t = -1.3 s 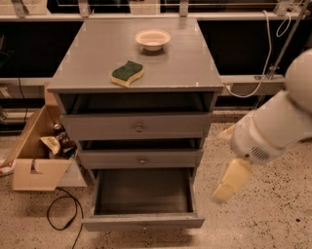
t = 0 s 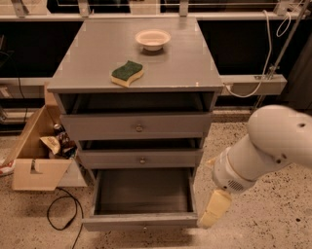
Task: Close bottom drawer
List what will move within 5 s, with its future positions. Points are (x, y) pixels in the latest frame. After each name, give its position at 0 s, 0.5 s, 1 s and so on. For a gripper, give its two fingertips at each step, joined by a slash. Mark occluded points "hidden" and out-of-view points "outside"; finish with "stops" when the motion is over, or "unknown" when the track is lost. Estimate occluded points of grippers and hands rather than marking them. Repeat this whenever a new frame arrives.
robot gripper with tan fingers: (206, 163)/(201, 226) (191, 191)/(184, 245) (185, 200)/(179, 247) (184, 202)/(180, 247) (180, 206)/(178, 247) (174, 213)/(175, 247) (172, 227)/(173, 247) (173, 233)/(173, 243) (172, 235)/(171, 240) (171, 234)/(170, 239) (171, 229)/(171, 233)

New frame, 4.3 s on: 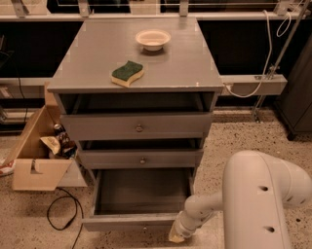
gray drawer with small knob: (144, 200) (144, 200) (143, 198) (143, 196) (144, 194) (144, 194) (144, 193) (144, 191) (144, 189) (144, 187) (144, 185)
robot gripper with tan fingers: (171, 235)/(170, 240) (171, 231)/(170, 236) (171, 224)/(171, 229) (171, 222)/(171, 226) (170, 220)/(171, 224) (171, 219)/(171, 223) (173, 216)/(173, 220) (174, 214)/(174, 217) (174, 210)/(174, 213) (174, 208)/(173, 211) (173, 205)/(173, 208)

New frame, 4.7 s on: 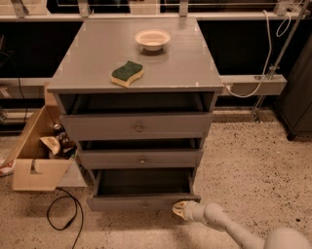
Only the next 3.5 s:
gray drawer with small knob: (144, 186) (144, 184) (144, 181) (143, 178) (144, 175) (144, 173) stops
robot gripper with tan fingers: (174, 207)/(173, 210) (173, 204)/(173, 207) (170, 199)/(170, 202) (167, 195)/(167, 198) (165, 192)/(165, 195) (163, 187)/(163, 191) (163, 184)/(163, 188) (162, 182)/(162, 186)

